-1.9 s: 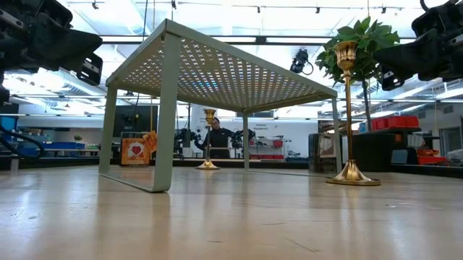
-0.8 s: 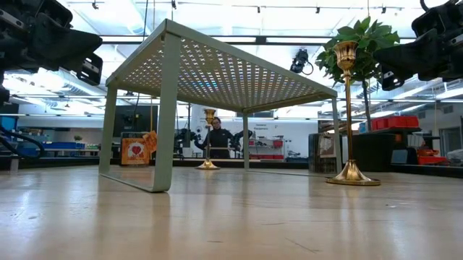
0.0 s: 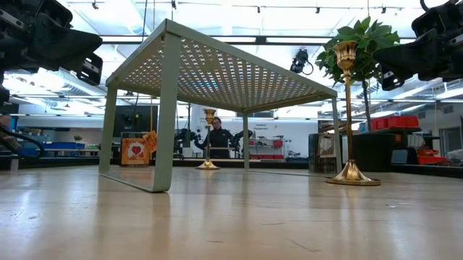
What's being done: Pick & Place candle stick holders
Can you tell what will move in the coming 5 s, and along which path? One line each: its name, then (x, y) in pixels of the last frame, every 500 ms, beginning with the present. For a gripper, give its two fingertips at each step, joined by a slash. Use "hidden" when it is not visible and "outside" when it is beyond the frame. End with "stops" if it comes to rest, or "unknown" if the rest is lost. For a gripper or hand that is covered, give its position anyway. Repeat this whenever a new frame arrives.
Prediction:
robot's right gripper: (377, 45)/(375, 46) (377, 45)/(375, 46) (377, 45)/(375, 46) (377, 45)/(375, 46) (377, 42)/(375, 44) (368, 35)/(368, 35) (376, 5)/(376, 5) outside outside outside outside

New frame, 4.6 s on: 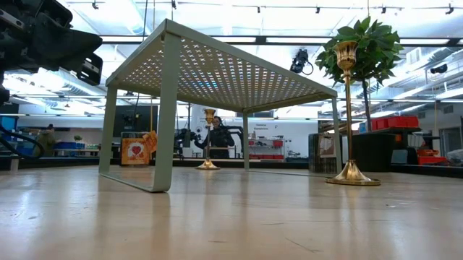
robot's right gripper: outside outside outside outside outside (356, 9)/(356, 9) (364, 11)/(364, 11) (370, 14)/(370, 14) (380, 40)/(380, 42) (383, 63)/(384, 69) (380, 62)/(383, 72)

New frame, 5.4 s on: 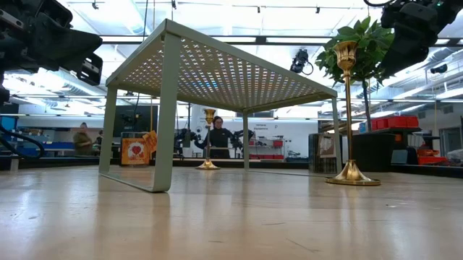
robot's right gripper: (379, 62)/(384, 74) (378, 64)/(386, 76) (377, 63)/(387, 77) (379, 65)/(389, 77) (377, 61)/(388, 77) (379, 59)/(388, 77) (375, 59)/(384, 78) (366, 61)/(373, 80) (357, 71)/(363, 88) (349, 84)/(356, 99) (337, 94)/(346, 107)

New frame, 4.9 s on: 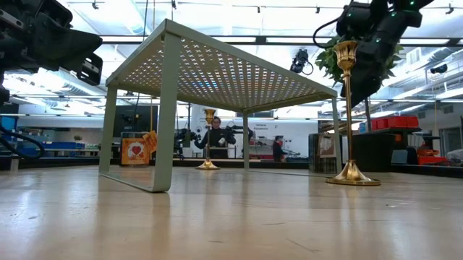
robot's right gripper: (339, 92)/(347, 106) (326, 96)/(335, 107) (316, 103)/(326, 113) (317, 116)/(328, 123) (317, 120)/(327, 125) (316, 120)/(326, 125) (314, 119)/(324, 124) (313, 125)/(322, 130) (314, 131)/(323, 135) (313, 128)/(323, 132) (312, 126)/(321, 131)

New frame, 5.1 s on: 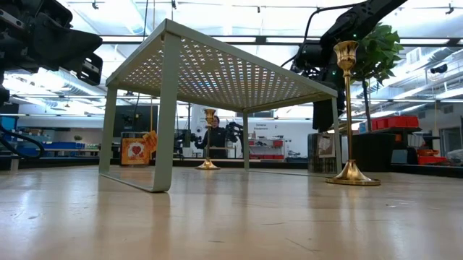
dark glass candle jar with tag: (324, 153) (324, 153) (325, 153) (325, 153) (326, 153) (325, 153) (325, 150) (326, 140) (326, 130) (326, 116) (325, 101)
robot's right gripper: (312, 126)/(321, 131) (311, 127)/(319, 132) (316, 134)/(323, 137) (320, 139)/(326, 142) (317, 138)/(323, 141) (317, 138)/(323, 141) (317, 138)/(323, 140) (319, 128)/(324, 131) (319, 116)/(323, 120) (318, 99)/(323, 105) (319, 83)/(322, 89)

